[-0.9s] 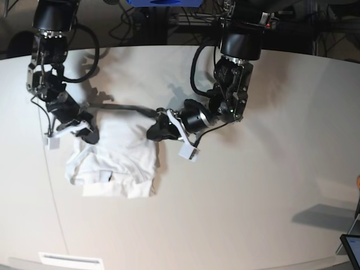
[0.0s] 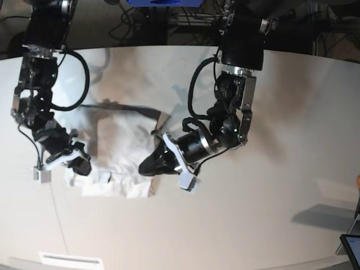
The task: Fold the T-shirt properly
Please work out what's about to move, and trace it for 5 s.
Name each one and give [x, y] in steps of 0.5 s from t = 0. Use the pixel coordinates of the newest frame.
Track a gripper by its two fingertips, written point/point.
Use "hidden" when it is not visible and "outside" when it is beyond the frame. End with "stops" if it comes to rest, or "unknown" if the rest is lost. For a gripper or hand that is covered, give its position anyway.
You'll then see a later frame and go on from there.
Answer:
robot's left gripper: [142, 166]/[141, 166] [123, 179]/[123, 179] [127, 165]/[127, 165] [126, 177]/[126, 177] [122, 147]/[121, 147] [108, 126]/[108, 126] [126, 115]/[126, 115] [128, 113]/[128, 113] [131, 138]/[131, 137] [123, 150]/[123, 150] [135, 141]/[134, 141]
robot's right gripper: [93, 171]/[91, 170] [88, 174]/[87, 173] [93, 166]/[92, 165] [81, 174]/[79, 174] [74, 144]/[73, 143] [85, 135]/[84, 135] [88, 125]/[87, 125] [92, 124]/[91, 123] [85, 137]/[83, 136] [90, 145]/[89, 145] [79, 140]/[78, 139]

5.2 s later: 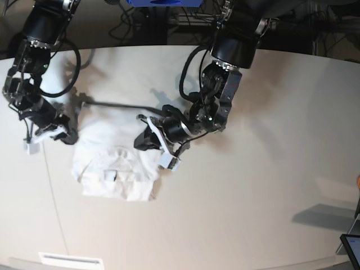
robot's left gripper: [137, 142]/[137, 142] [141, 169]/[141, 169] [135, 169]/[134, 169] [133, 189]/[133, 188] [175, 143]/[175, 143] [197, 96]/[197, 95] [228, 60]/[227, 60] [231, 11]/[231, 11] outside [201, 13]/[201, 13] [201, 25]/[201, 25]
robot's right gripper: [78, 142]/[77, 141] [76, 174]/[75, 173] [86, 172]/[85, 171] [75, 171]/[74, 170] [73, 137]/[71, 137] [72, 90]/[70, 91] [27, 49]/[26, 49] [61, 2]/[61, 2] [113, 1]/[113, 1] [113, 15]/[113, 15] [99, 21]/[98, 21]

